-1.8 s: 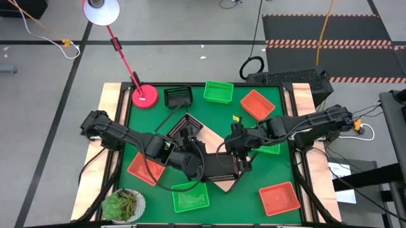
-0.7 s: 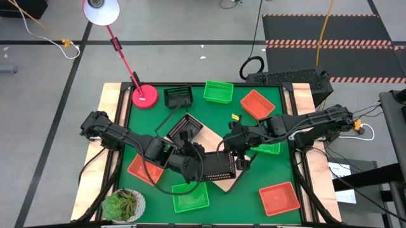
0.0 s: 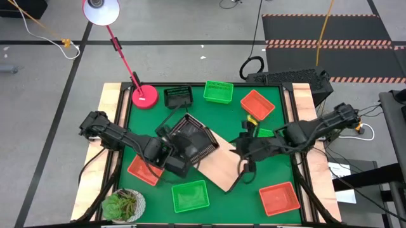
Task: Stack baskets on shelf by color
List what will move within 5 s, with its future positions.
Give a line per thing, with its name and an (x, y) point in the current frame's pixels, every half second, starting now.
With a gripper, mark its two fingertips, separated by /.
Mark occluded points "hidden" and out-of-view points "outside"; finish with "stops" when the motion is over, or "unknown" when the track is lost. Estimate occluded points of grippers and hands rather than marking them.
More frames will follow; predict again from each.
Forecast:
black plastic basket: (197, 143) (189, 135) (186, 133) stops
robot's left gripper: (184, 141)/(185, 142) (175, 133)/(175, 133) (172, 131)/(172, 131) (172, 131)/(173, 132) (170, 129)/(174, 132) (171, 129)/(174, 132) (171, 130)/(172, 131) (165, 110)/(166, 111) (159, 93)/(160, 94) (167, 84)/(168, 86) (164, 93)/(166, 95)
robot's right gripper: (229, 150)/(229, 143) (241, 145)/(241, 139) (246, 141)/(246, 135) (244, 143)/(243, 137) (244, 143)/(243, 137) (244, 143)/(244, 137) (244, 143)/(244, 137) (241, 144)/(241, 138) (235, 135)/(235, 130) stops

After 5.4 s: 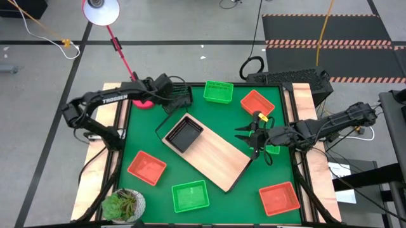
black plastic basket: (178, 97) (178, 97) (178, 97) (178, 97) (178, 98) (177, 99) (177, 98) (175, 95) (170, 83) (175, 88) (188, 112)
robot's left gripper: (166, 98)/(170, 103) (169, 100)/(172, 104) (169, 102)/(172, 107) (169, 98)/(172, 103) (170, 102)/(173, 108) (169, 100)/(172, 106) (170, 106)/(172, 111) (169, 106)/(169, 107) (164, 92)/(165, 93) (169, 103)/(169, 103) (182, 129)/(182, 129)

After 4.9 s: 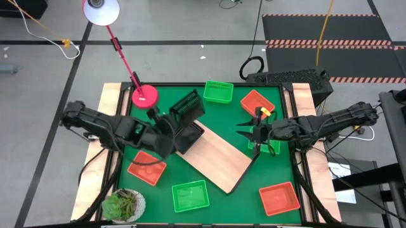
black plastic basket: (187, 108) (190, 128) (185, 132) stops
robot's left gripper: (180, 124)/(180, 124) (187, 145)/(188, 146) (182, 146)/(182, 146) (184, 143)/(184, 144) (184, 143)/(184, 144) (185, 142)/(189, 146) (187, 136)/(191, 142) (183, 130)/(187, 136) (183, 129)/(187, 135) (183, 132)/(187, 138) (182, 137)/(186, 143)
robot's right gripper: (236, 131)/(237, 126) (244, 130)/(245, 124) (247, 128)/(248, 122) (247, 128)/(248, 122) (247, 128)/(248, 122) (247, 128)/(248, 123) (239, 135)/(239, 129) (213, 141)/(213, 140) (205, 135)/(205, 135) (203, 131)/(203, 131) (207, 125)/(207, 125)

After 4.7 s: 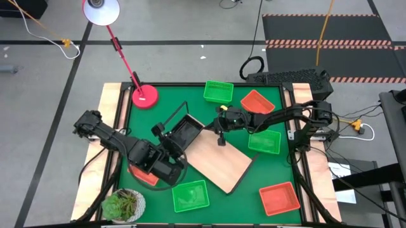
green plastic basket: (218, 92) (218, 92) (218, 92) (219, 92) (222, 90) (222, 93) (219, 114) (216, 134) (213, 140) (210, 146) (207, 151)
robot's left gripper: (182, 135)/(186, 141) (181, 137)/(185, 143) (182, 131)/(185, 137) (183, 123)/(186, 128) (187, 123)/(190, 128) (187, 126)/(190, 132) (186, 129)/(190, 135) (185, 138)/(188, 144) stops
robot's right gripper: (204, 128)/(204, 128) (213, 115)/(213, 115) (227, 98)/(227, 97) (224, 101)/(226, 95) (226, 100)/(226, 98) (229, 100)/(229, 100) (234, 124)/(234, 124) (228, 139)/(228, 138) (221, 148)/(221, 148) (220, 151)/(220, 151) (220, 152)/(219, 151)

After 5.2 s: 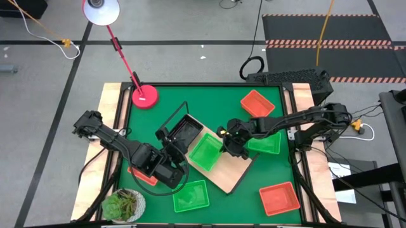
green plastic basket: (207, 152) (205, 150) (204, 151) (203, 148) (202, 148) (203, 147) (205, 147) (206, 145) stops
robot's left gripper: (185, 140)/(188, 147) (185, 140)/(188, 147) (185, 141)/(188, 147) (185, 141)/(188, 147) (185, 141)/(188, 147) (185, 141)/(188, 148) (185, 142)/(188, 148) (185, 142)/(188, 148) (186, 142)/(189, 149) (193, 186)/(194, 193) (188, 208)/(188, 221)
robot's right gripper: (219, 152)/(219, 151) (217, 151)/(217, 150) (217, 150)/(216, 149) (216, 148)/(214, 145) (216, 147)/(214, 144) (217, 147)/(215, 144) (218, 147)/(216, 144) (218, 147)/(217, 144) (219, 148)/(217, 146) (232, 137)/(232, 133) (240, 134)/(239, 130)

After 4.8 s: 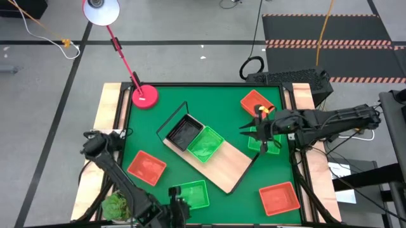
green plastic basket: (190, 196) (190, 196) (190, 195) (191, 194) (196, 172) (203, 138) (205, 131) (204, 137) (203, 141) stops
robot's left gripper: (191, 208)/(191, 217) (181, 203)/(183, 215) (181, 207)/(181, 214) (183, 207)/(183, 208) (186, 183)/(186, 183) (200, 146)/(201, 146) (204, 146)/(204, 147) (203, 152)/(203, 153) stops
robot's right gripper: (239, 134)/(239, 130) (239, 134)/(238, 130) (239, 134)/(238, 130) (239, 134)/(238, 130) (239, 134)/(238, 130) (247, 126)/(247, 122) (253, 123)/(253, 120) stops

